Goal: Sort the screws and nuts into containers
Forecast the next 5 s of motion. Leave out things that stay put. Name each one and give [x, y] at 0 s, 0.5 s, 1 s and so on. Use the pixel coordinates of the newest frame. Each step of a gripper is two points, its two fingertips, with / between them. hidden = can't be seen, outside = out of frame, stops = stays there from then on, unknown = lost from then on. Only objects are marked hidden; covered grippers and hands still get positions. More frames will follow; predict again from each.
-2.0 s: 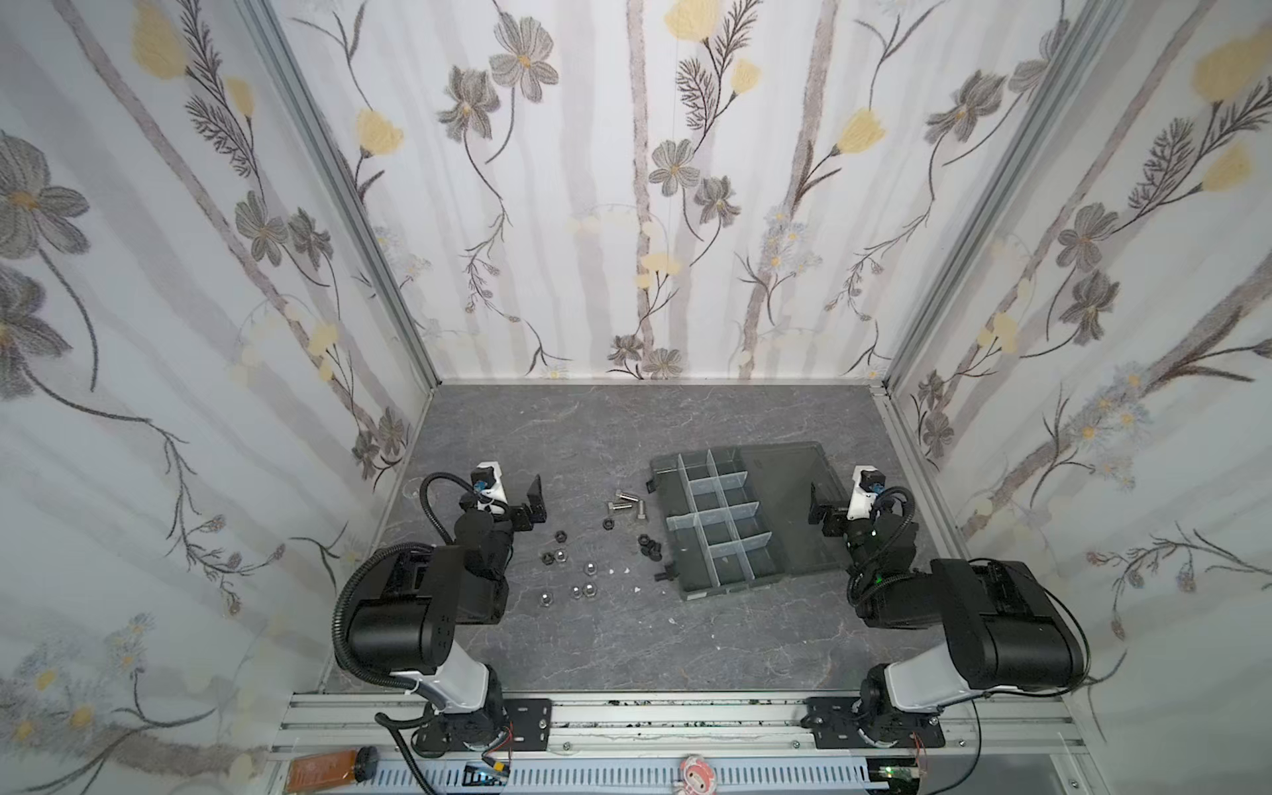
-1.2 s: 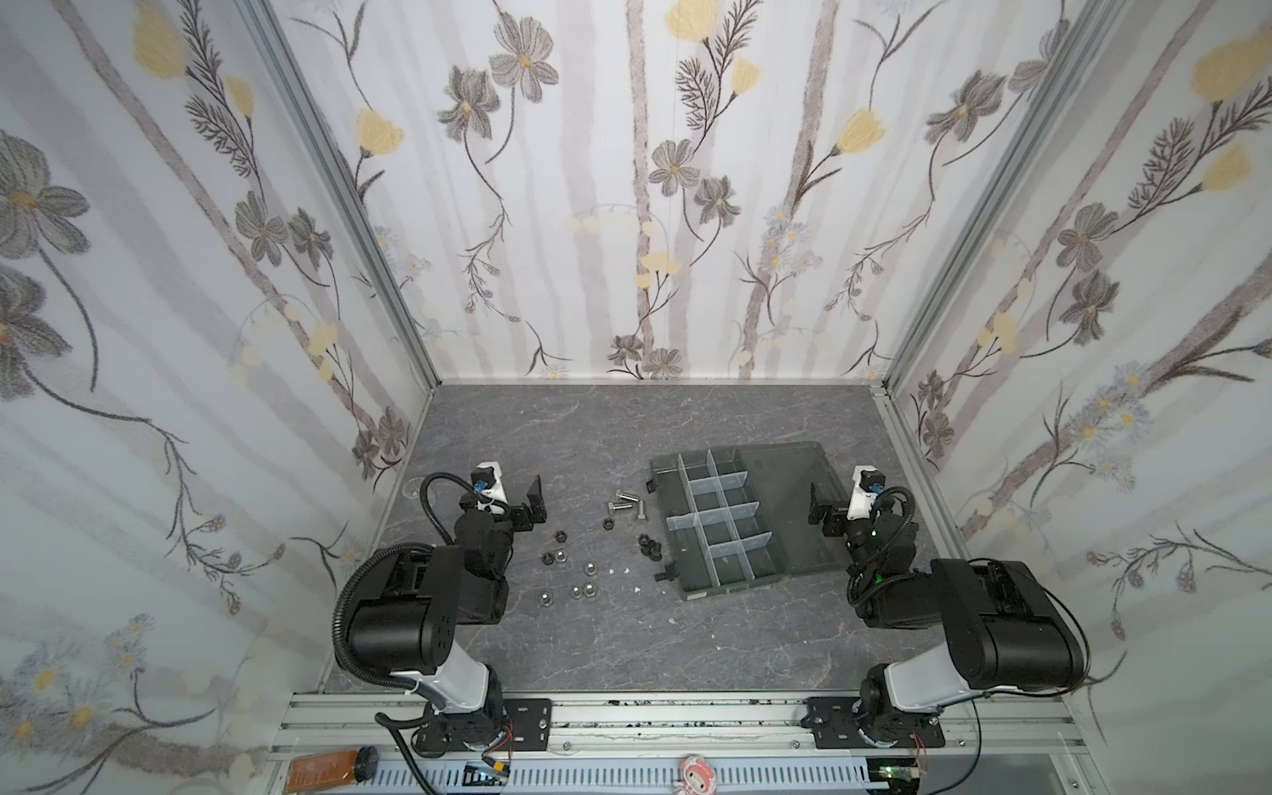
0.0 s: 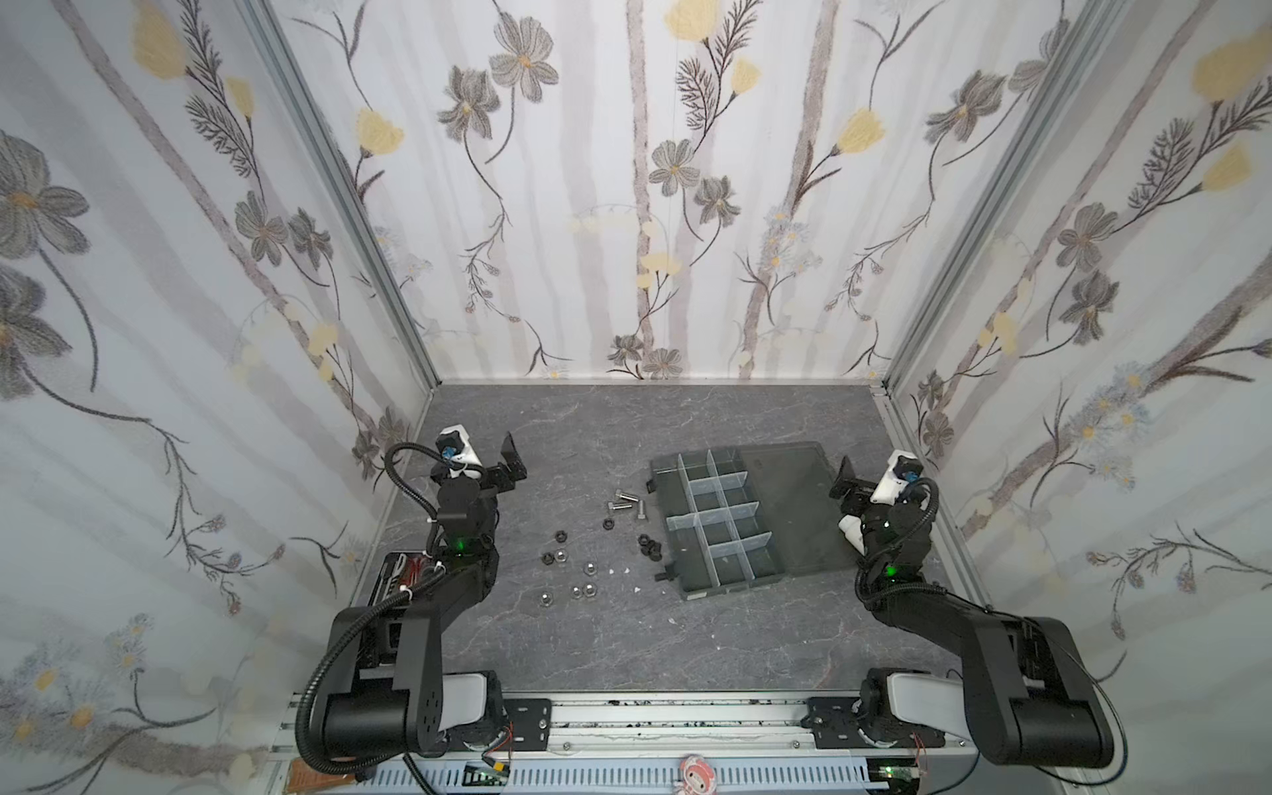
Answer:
left gripper: [507, 435]/[513, 435] [483, 397]/[490, 400] [488, 417]/[496, 421] [500, 431]/[509, 435] [511, 443]/[521, 447] [517, 447]/[525, 451] [517, 445]/[525, 449] stops
right gripper: [843, 459]/[849, 457] [833, 430]/[839, 426] [727, 455]/[734, 446] [672, 483]/[682, 474] [620, 508]/[634, 498] [622, 501]/[636, 493] [624, 503]/[636, 495] [626, 503]/[634, 495] [626, 500]/[634, 494] [627, 492]/[635, 486] [630, 484]/[638, 478]

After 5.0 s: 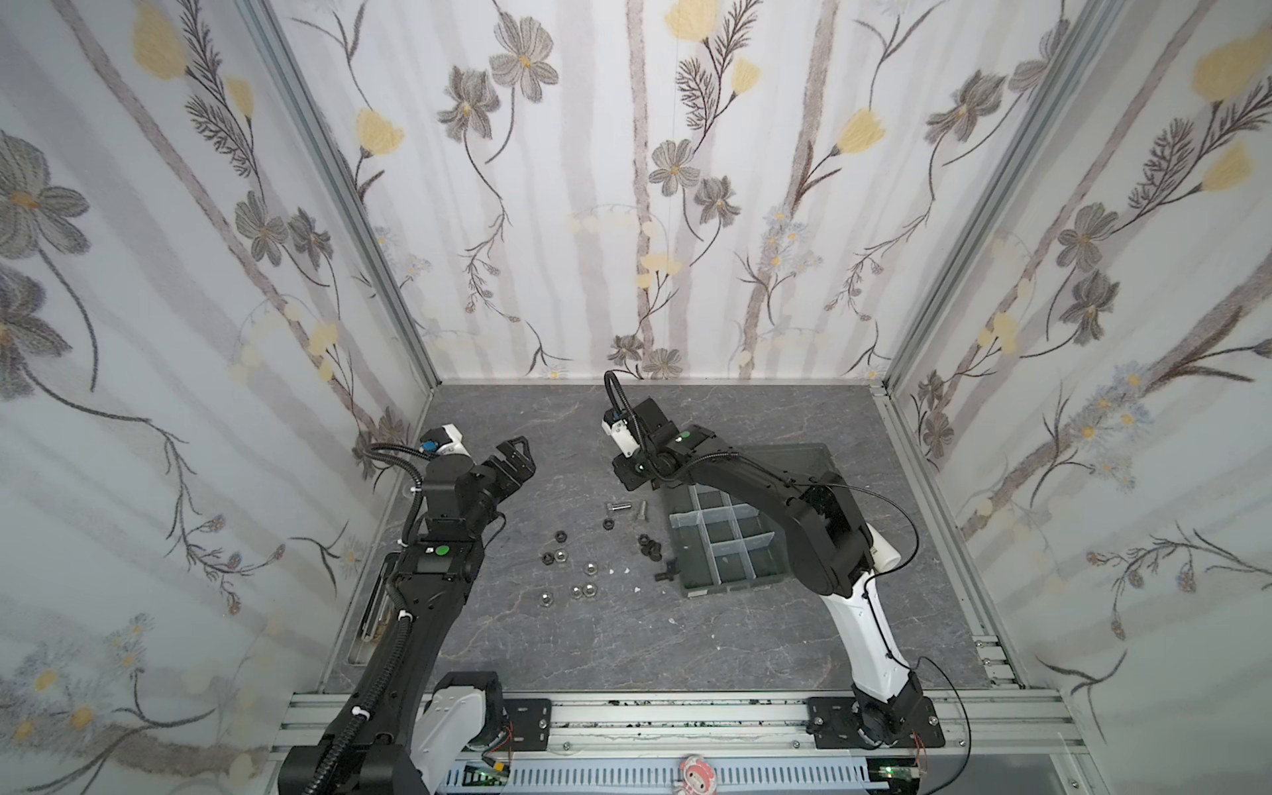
right gripper: [628, 485]/[636, 479] [654, 473]/[662, 467] [663, 480]/[672, 474] [672, 487]/[682, 481] [661, 480]/[672, 473] [650, 472]/[662, 465] [627, 491]/[640, 482] [614, 510]/[626, 499] stops

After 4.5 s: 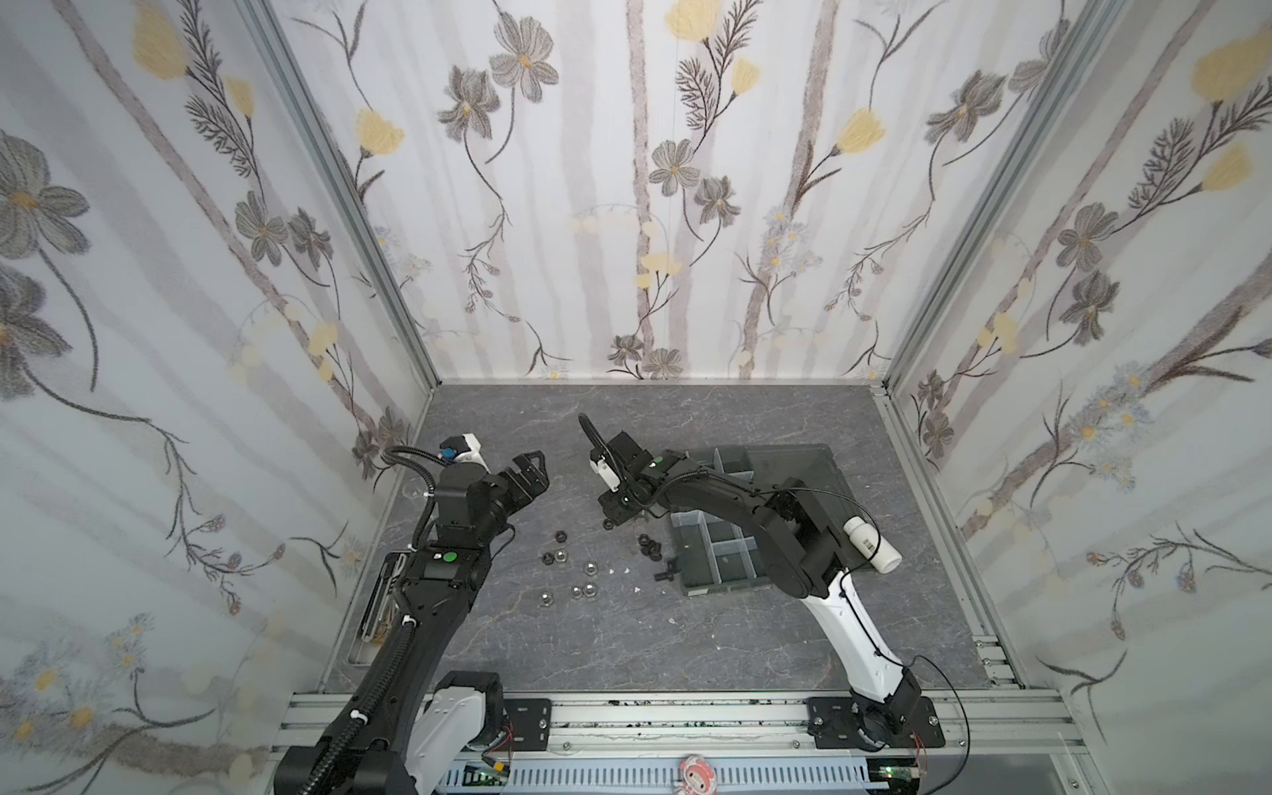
left gripper: [535, 451]/[543, 455] [535, 451]/[543, 455] [535, 451]/[543, 455] [535, 451]/[543, 455] [535, 449]/[543, 453] [545, 447]/[553, 451] [562, 450]/[570, 456] [567, 454]/[574, 461] [572, 454]/[580, 462] [594, 466]/[602, 476] [626, 488]/[636, 502]
right gripper: [616, 513]/[624, 505] [620, 510]/[628, 503] [624, 507]/[632, 501] [628, 505]/[636, 499] [628, 498]/[636, 493] [641, 484]/[649, 478] [665, 477]/[673, 471] [671, 484]/[679, 478] [673, 483]/[684, 477] [693, 479]/[705, 472] [730, 475]/[738, 466]

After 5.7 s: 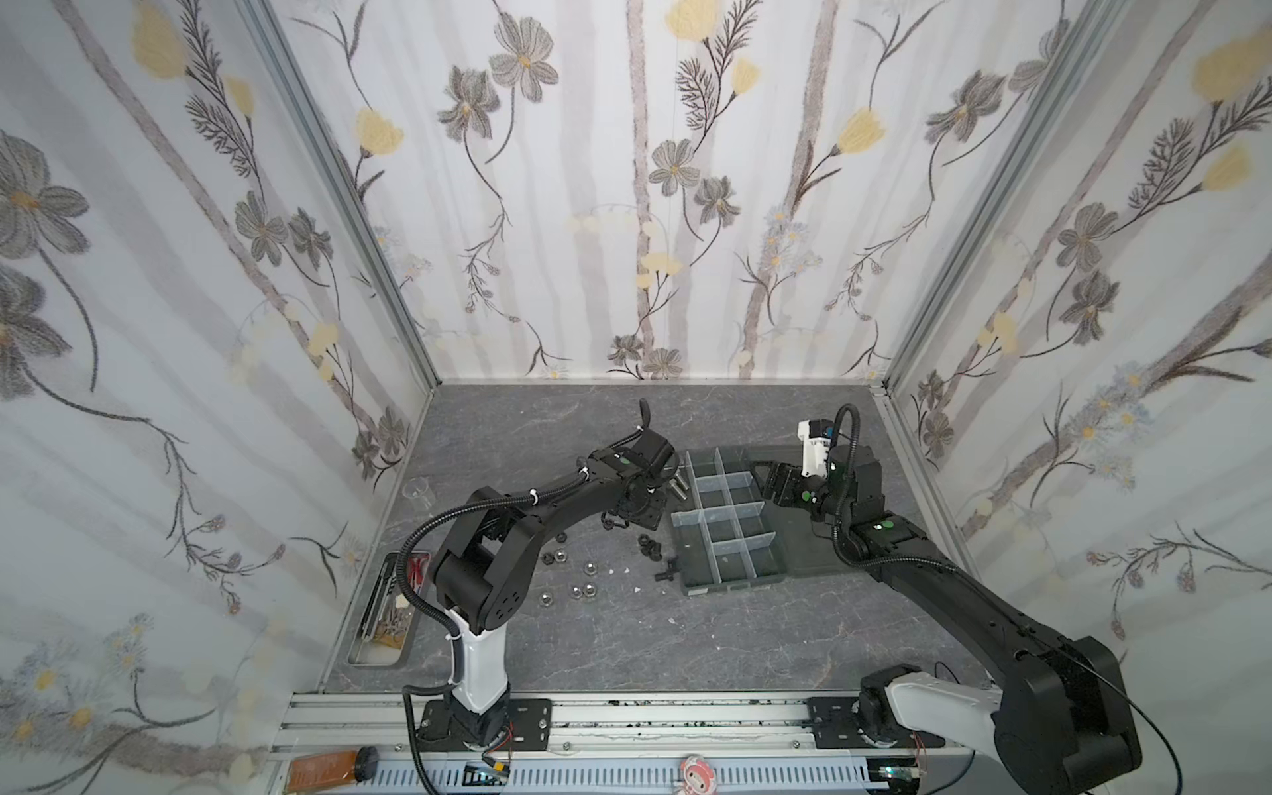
left gripper: [644, 507]/[658, 519] [642, 511]/[656, 521] [642, 511]/[652, 519] [645, 503]/[655, 511] [650, 494]/[660, 502] [657, 484]/[667, 492] [673, 480]/[683, 488] [678, 488]/[689, 494] [677, 484]/[689, 491] [668, 465]/[681, 475] [607, 454]/[616, 466]
right gripper: [751, 471]/[757, 463] [751, 471]/[757, 463] [751, 471]/[757, 463] [752, 470]/[758, 463] [754, 470]/[760, 462] [756, 469]/[762, 461] [757, 469]/[763, 461] [757, 473]/[763, 465] [759, 470]/[765, 462] [752, 463]/[758, 454] [696, 470]/[703, 457]

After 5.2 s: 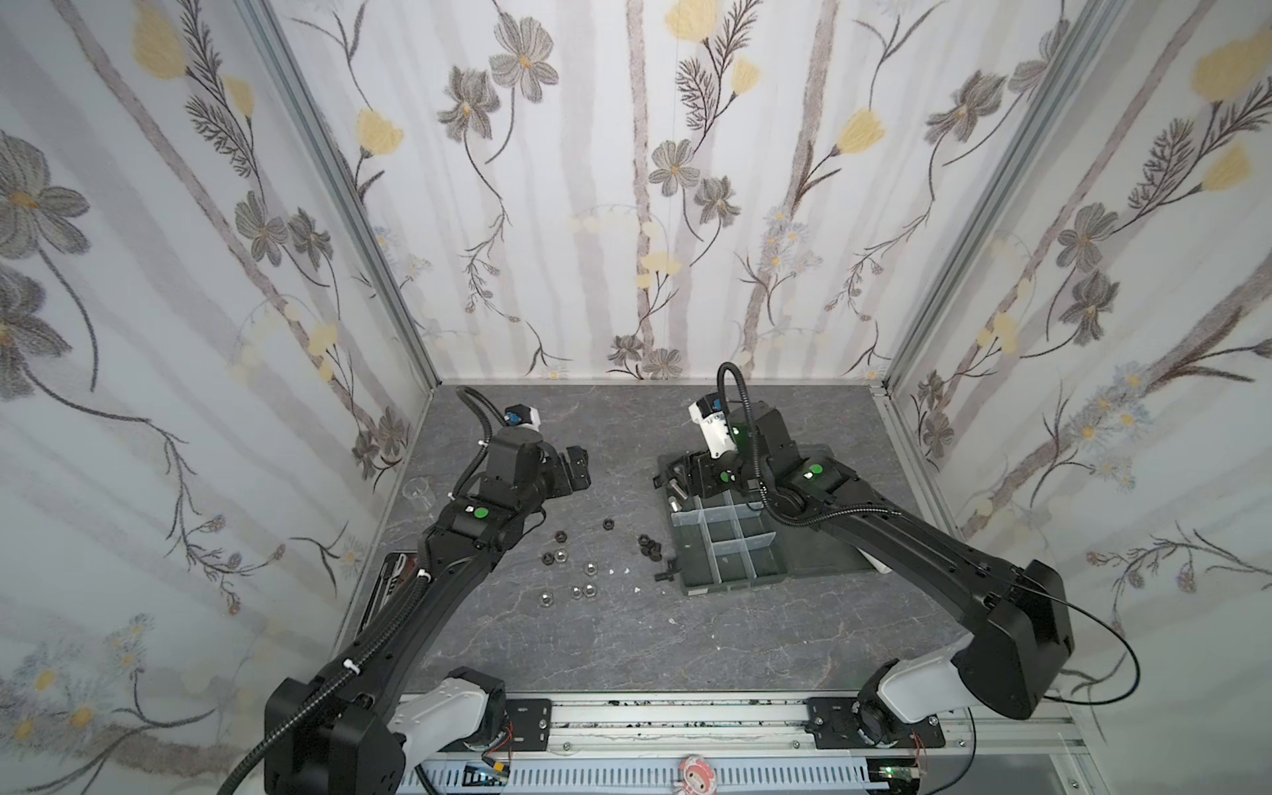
left gripper: [578, 449]/[586, 461] [545, 456]/[555, 464] [532, 456]/[542, 464] [528, 455]/[538, 463] [527, 455]/[537, 463] [527, 455]/[537, 463] [528, 456]/[538, 464] [531, 457]/[541, 465] stops
right gripper: [670, 473]/[678, 459] [622, 513]/[633, 502] [606, 529]/[619, 517] [603, 532]/[616, 521] [604, 531]/[615, 522] [604, 531]/[613, 523] [612, 525]/[620, 517] [630, 511]/[638, 503] [649, 497]/[657, 489] [674, 485]/[682, 477] [704, 467]/[712, 461]

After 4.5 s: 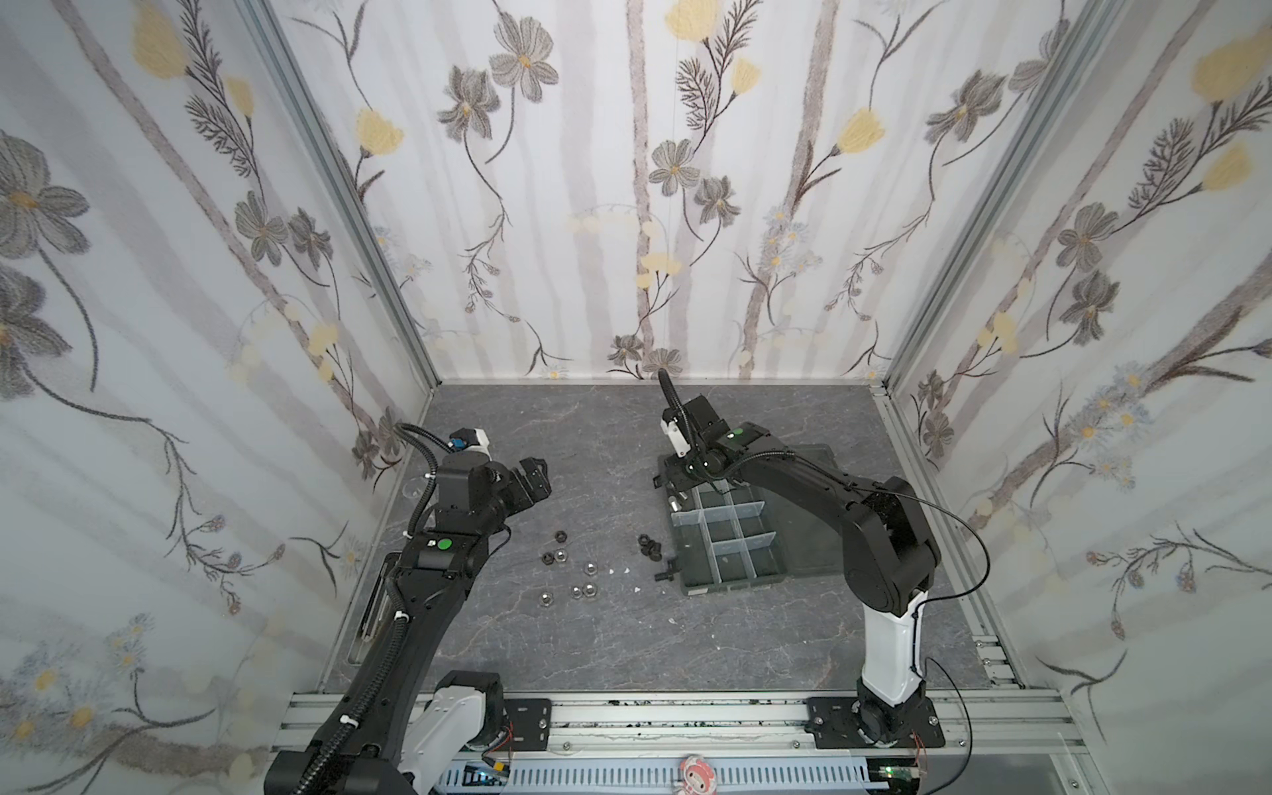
left gripper: [537, 459]/[547, 467] [539, 459]/[549, 467] [541, 459]/[551, 467] [549, 468]/[559, 478] [554, 490]/[566, 499] [553, 523]/[570, 526] [554, 535]/[572, 537] stops
right gripper: [674, 485]/[682, 477] [704, 467]/[712, 461] [704, 469]/[713, 461] [709, 468]/[718, 459] [713, 473]/[722, 463] stops

